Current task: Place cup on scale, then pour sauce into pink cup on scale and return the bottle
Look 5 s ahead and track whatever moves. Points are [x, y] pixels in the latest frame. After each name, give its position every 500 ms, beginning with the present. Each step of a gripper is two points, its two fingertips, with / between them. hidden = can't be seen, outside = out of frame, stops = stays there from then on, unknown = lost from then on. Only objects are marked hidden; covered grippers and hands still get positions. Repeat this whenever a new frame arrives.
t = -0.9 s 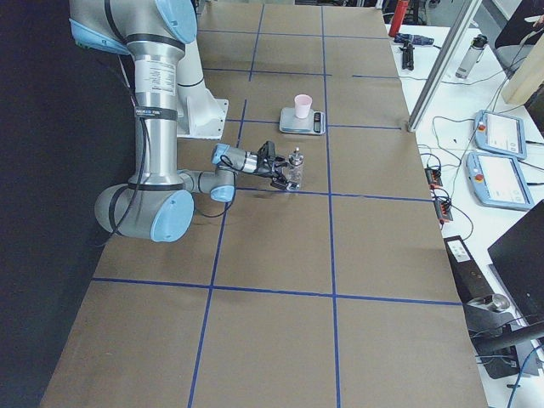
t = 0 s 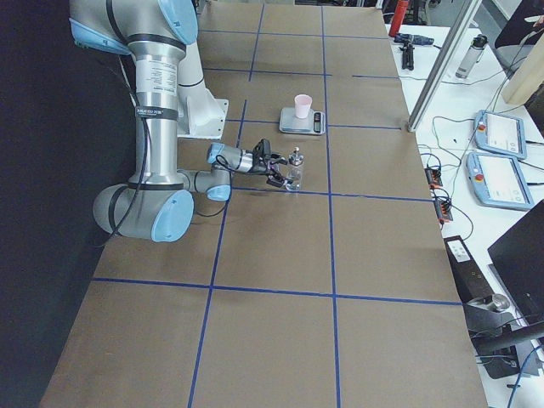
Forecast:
black two-finger gripper: [287, 161]/[292, 182] [286, 169]/[290, 190] [285, 176]/[289, 198] [300, 195]/[305, 215] [317, 243]/[318, 252] [310, 271]/[309, 277] [292, 291]/[292, 297] [283, 302]/[283, 307] [281, 303]/[281, 308] [276, 305]/[276, 310] [273, 307]/[273, 312]

